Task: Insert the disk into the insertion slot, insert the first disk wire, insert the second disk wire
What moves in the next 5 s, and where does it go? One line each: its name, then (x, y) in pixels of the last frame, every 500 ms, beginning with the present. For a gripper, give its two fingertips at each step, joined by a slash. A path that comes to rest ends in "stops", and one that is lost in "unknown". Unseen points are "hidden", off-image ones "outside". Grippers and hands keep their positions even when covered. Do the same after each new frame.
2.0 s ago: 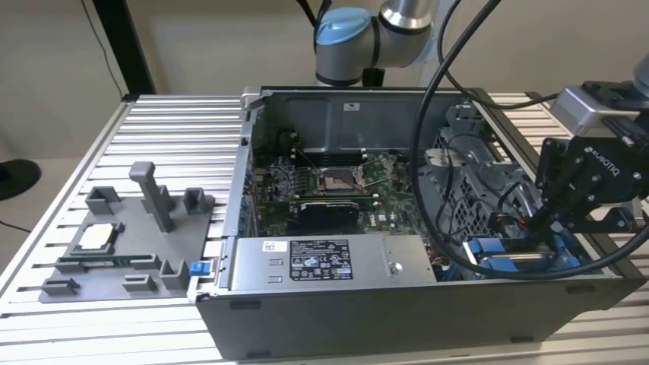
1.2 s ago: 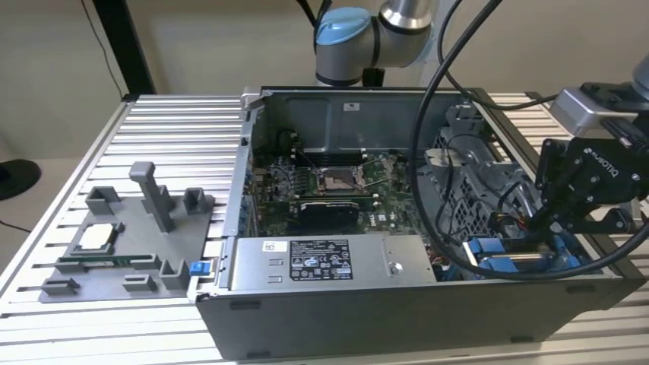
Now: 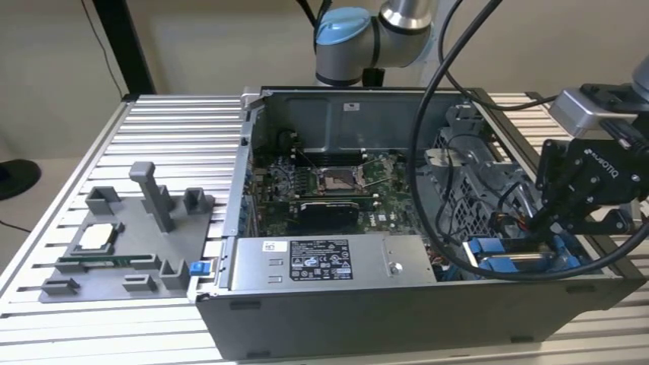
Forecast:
gripper: (538, 230)/(538, 230) (538, 230)/(538, 230) (538, 230)/(538, 230) (537, 230)/(537, 230) (537, 231)/(537, 231) (536, 231)/(536, 231) (535, 233)/(535, 233) (533, 234)/(533, 234) (530, 223)/(542, 243) (527, 195)/(566, 253) (536, 183)/(577, 241)

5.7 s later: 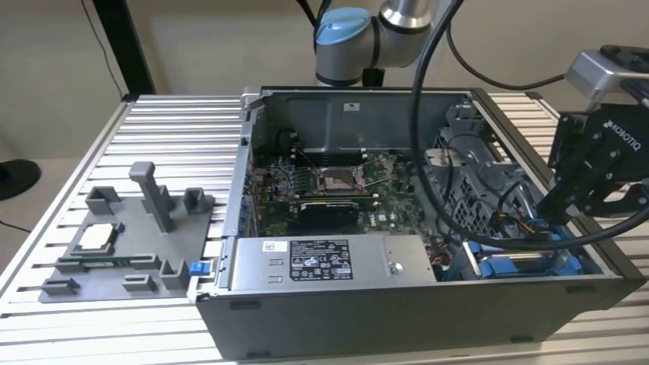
gripper: (539, 179)/(582, 237) (541, 176)/(584, 234) (545, 175)/(588, 232) (544, 174)/(588, 231) (557, 208)/(557, 208) (556, 207)/(556, 207) (544, 174)/(588, 230) (544, 174)/(588, 230) (543, 173)/(587, 229) (537, 167)/(579, 219) (539, 173)/(586, 222)

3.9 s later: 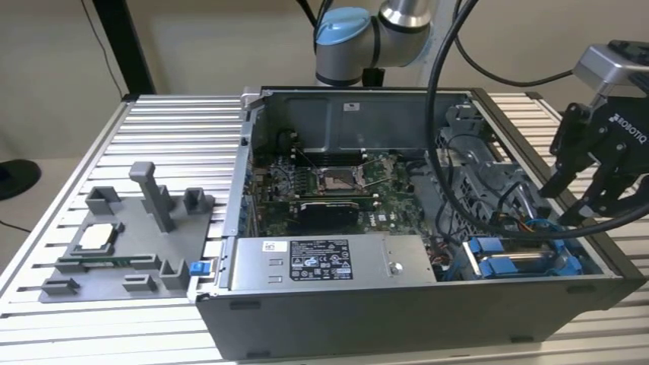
gripper: (544, 174)/(587, 230) (538, 168)/(580, 221) (538, 172)/(584, 221) (537, 174)/(586, 219) (533, 174)/(581, 216) (531, 177)/(579, 219) (530, 179)/(578, 220) stops

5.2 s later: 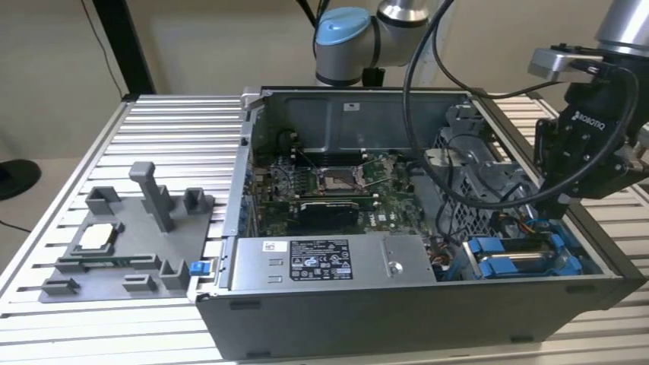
gripper: (529, 183)/(577, 223) (529, 183)/(577, 223) (529, 183)/(576, 222) (528, 182)/(576, 221) (528, 182)/(576, 221) (528, 181)/(576, 220) (544, 207)/(544, 207) (544, 207)/(544, 207) (543, 205)/(543, 205) (538, 204)/(538, 204) (535, 205)/(535, 205)

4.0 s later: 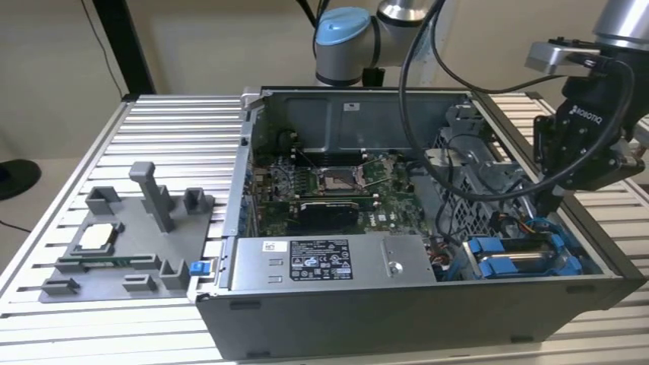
black disk data wire: (517, 187) (514, 185) (510, 183) (507, 181) (504, 180) (499, 174) (497, 173) (498, 174) (500, 177) (501, 181) (502, 184)
gripper: (543, 205)/(543, 205) (538, 204)/(538, 204) (535, 205)/(535, 205) (530, 205)/(530, 205) (524, 198)/(524, 198) (518, 190)/(518, 190) (516, 187)/(516, 187) (519, 191)/(519, 191) (522, 196)/(522, 196) (524, 202)/(524, 202) (525, 208)/(525, 208)

